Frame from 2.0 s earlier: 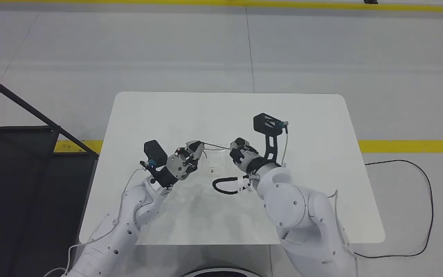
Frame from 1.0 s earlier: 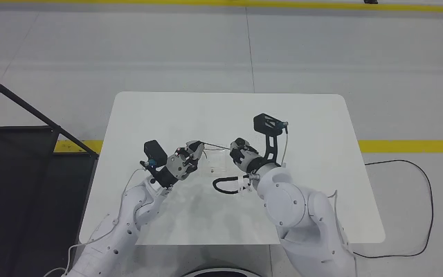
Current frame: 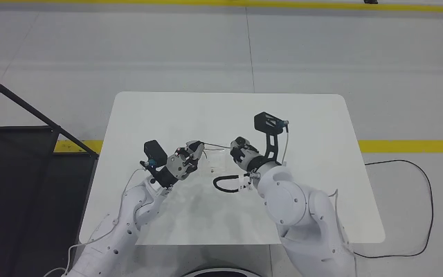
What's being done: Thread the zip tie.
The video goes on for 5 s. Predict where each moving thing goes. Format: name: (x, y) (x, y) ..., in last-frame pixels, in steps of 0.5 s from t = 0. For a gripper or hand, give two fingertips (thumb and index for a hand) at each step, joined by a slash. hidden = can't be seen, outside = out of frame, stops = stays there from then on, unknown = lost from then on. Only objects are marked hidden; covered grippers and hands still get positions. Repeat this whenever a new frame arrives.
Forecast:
right robot hand: (231, 148)/(233, 143) (231, 149)/(233, 144) (231, 149)/(233, 144) (231, 150)/(233, 145) (230, 150)/(233, 145) (230, 151)/(232, 146) (229, 152)/(232, 147) (229, 154)/(231, 148) (228, 157)/(230, 151) (229, 154)/(231, 149) (230, 152)/(232, 147)

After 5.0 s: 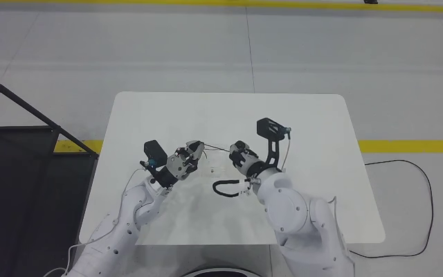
black zip tie: (219, 148) (219, 147) (219, 147) (219, 147) (219, 148) (217, 148) (215, 147) (215, 142) (214, 137) (212, 134) (210, 136)
robot's right gripper: (232, 146)/(232, 146) (232, 145)/(232, 145) (232, 145)/(232, 145) (232, 145)/(233, 145) (232, 145)/(232, 145) (231, 145)/(231, 145) (226, 143)/(227, 143) (227, 138)/(227, 138) (224, 134)/(224, 134) (224, 131)/(225, 131) (221, 136)/(221, 136)

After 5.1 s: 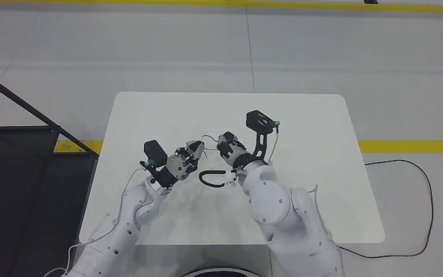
black zip tie: (210, 136) (211, 141) (212, 144) (212, 145) (211, 144) (212, 142) (214, 139) (216, 140) (225, 142) (231, 145) (227, 147)
robot's right gripper: (220, 136)/(221, 137) (222, 140)/(222, 140) (223, 142)/(223, 142) (225, 143)/(226, 143) (223, 140)/(223, 140) (220, 135)/(220, 135) (222, 133)/(222, 133) (230, 138)/(231, 138) (238, 141)/(238, 141) (245, 143)/(246, 143) (242, 145)/(242, 145)

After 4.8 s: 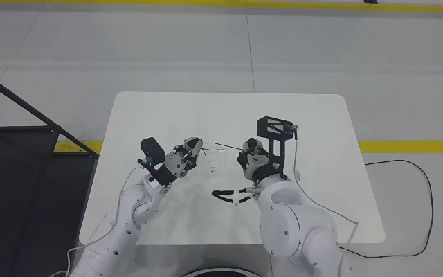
black zip tie: (230, 147) (223, 147) (218, 144) (216, 142) stops
robot's right gripper: (245, 143)/(245, 143) (237, 144)/(238, 144) (233, 140)/(233, 140) (231, 139)/(232, 139) (230, 138)/(230, 138) (232, 140)/(232, 140) (230, 139)/(231, 139) (229, 139)/(230, 139) (224, 135)/(224, 135) (223, 134)/(223, 134) (228, 138)/(229, 138)

